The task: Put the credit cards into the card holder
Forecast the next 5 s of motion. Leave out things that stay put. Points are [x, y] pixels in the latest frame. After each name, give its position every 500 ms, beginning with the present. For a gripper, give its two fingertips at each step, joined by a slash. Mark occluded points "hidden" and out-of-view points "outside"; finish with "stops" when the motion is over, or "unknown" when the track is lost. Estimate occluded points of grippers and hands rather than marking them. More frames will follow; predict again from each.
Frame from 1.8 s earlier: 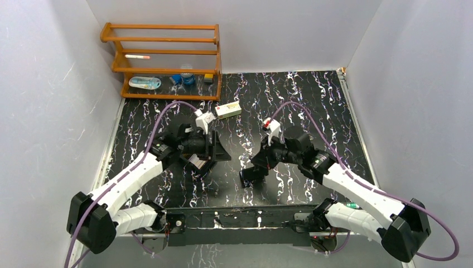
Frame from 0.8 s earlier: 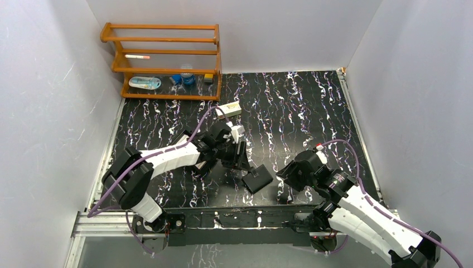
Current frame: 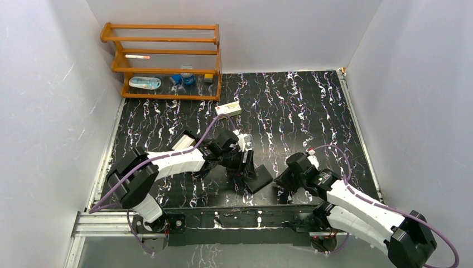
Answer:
robot's left gripper: [245, 177]/[257, 178] [247, 177]/[255, 178] [257, 176]/[263, 177] [260, 181]/[267, 182] [258, 176]/[262, 177] [239, 175]/[247, 176] [240, 174]/[253, 177] [247, 174]/[258, 177] [260, 177]/[267, 178] [266, 179]/[273, 181] [267, 180]/[273, 181]
robot's right gripper: [276, 180]/[277, 182] [268, 179]/[269, 181] [265, 165]/[271, 169] [282, 149]/[290, 154] [259, 160]/[261, 162] [272, 177]/[273, 178] [273, 177]/[274, 178] [272, 177]/[274, 177] [273, 168]/[275, 169] [269, 156]/[274, 158] [259, 157]/[263, 159]

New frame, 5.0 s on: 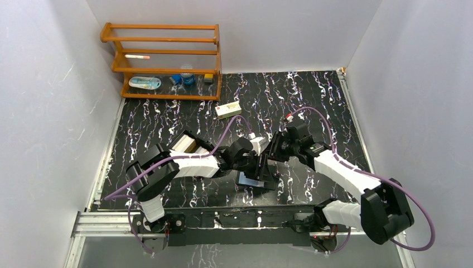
robot's left gripper: [267, 179]/[273, 181] [261, 179]/[269, 182] [233, 156]/[248, 160] [191, 135]/[208, 141] [181, 137]/[195, 143] [179, 139]/[193, 145] [179, 140]/[191, 147] [180, 140]/[186, 144] [181, 140]/[186, 143] [185, 141]/[186, 142] [190, 143]/[192, 144]
robot's right gripper: [261, 155]/[265, 156] [264, 163]/[268, 164] [276, 170]/[279, 171] [266, 161]/[269, 162] [247, 172]/[250, 172] [258, 171]/[261, 171] [264, 175]/[267, 176] [263, 175]/[266, 176] [262, 174]/[265, 175] [262, 174]/[265, 175] [255, 171]/[260, 172]

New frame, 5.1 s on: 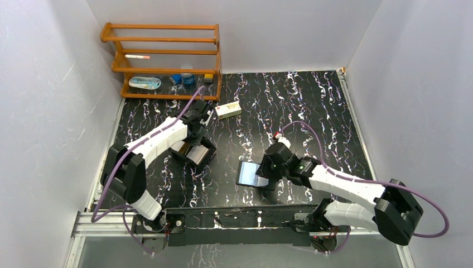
orange credit card: [186, 144] [210, 146] [234, 148] [237, 151] [237, 154] [248, 165] [259, 171] stops
robot's left gripper: [190, 143]/[191, 144] [210, 136]/[211, 136] [233, 141]/[234, 140] [235, 145]/[236, 145] [235, 149]/[235, 149] [230, 151]/[235, 150] [225, 153]/[231, 153] [235, 172]/[239, 172] [237, 178]/[239, 178] stops
robot's right gripper: [257, 172]/[261, 173] [240, 162]/[244, 163] [240, 153]/[243, 154] [245, 148]/[247, 150] [243, 150]/[245, 151] [243, 152]/[243, 152] [257, 166]/[257, 166] [266, 168]/[266, 168] stops

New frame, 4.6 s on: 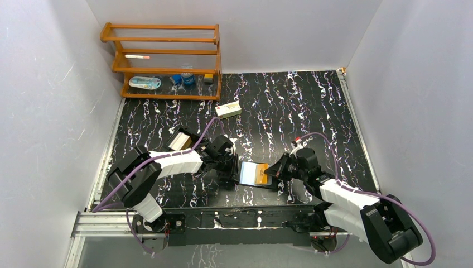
orange credit card: [262, 174] [261, 174] [259, 174] [260, 175] [261, 175] [256, 175] stops
robot's left gripper: [238, 180]/[240, 180] [238, 180]/[240, 180] [238, 180]/[240, 181] [240, 182]/[243, 182] [241, 182]/[244, 182] [241, 182]/[244, 182] [241, 182]/[244, 182] [241, 182]/[244, 182] [238, 181]/[246, 182] [243, 176]/[252, 176] [246, 174]/[256, 174]
robot's right gripper: [265, 171]/[265, 171] [265, 171]/[265, 171] [263, 171]/[263, 171] [263, 172]/[265, 173] [266, 172]/[271, 174] [257, 173]/[262, 175] [257, 169]/[263, 172] [255, 170]/[259, 171] [258, 164]/[260, 164] [261, 170]/[261, 170] [263, 173]/[263, 173]

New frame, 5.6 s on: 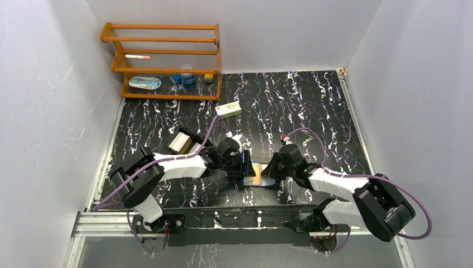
robot's left gripper: [245, 174]/[255, 174] [249, 174]/[258, 173] [251, 173]/[260, 172] [251, 173]/[261, 173] [256, 169]/[265, 169] [259, 170]/[263, 170] [261, 171]/[263, 171] [261, 171]/[263, 171] [261, 172]/[264, 172] [259, 173]/[263, 173] [253, 174]/[257, 174]
robot's right gripper: [262, 173]/[262, 173] [262, 173]/[262, 173] [262, 173]/[262, 173] [263, 172]/[264, 173] [269, 173]/[270, 173] [270, 171]/[271, 171] [266, 166]/[270, 167] [264, 165]/[268, 167] [263, 164]/[268, 166] [265, 164]/[269, 166] [270, 167]/[275, 168]

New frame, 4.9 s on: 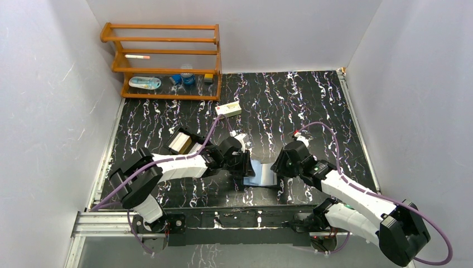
robot's left gripper: [251, 174]/[255, 174] [239, 167]/[247, 167] [207, 137]/[219, 140] [180, 131]/[193, 138] [176, 136]/[188, 143] [178, 136]/[183, 139] [181, 137]/[182, 137] [184, 140]/[185, 140] [181, 138]/[182, 139] [182, 139]/[185, 140] [185, 141]/[188, 142]
robot's right gripper: [272, 167]/[277, 169] [270, 163]/[277, 165] [267, 160]/[273, 161] stops

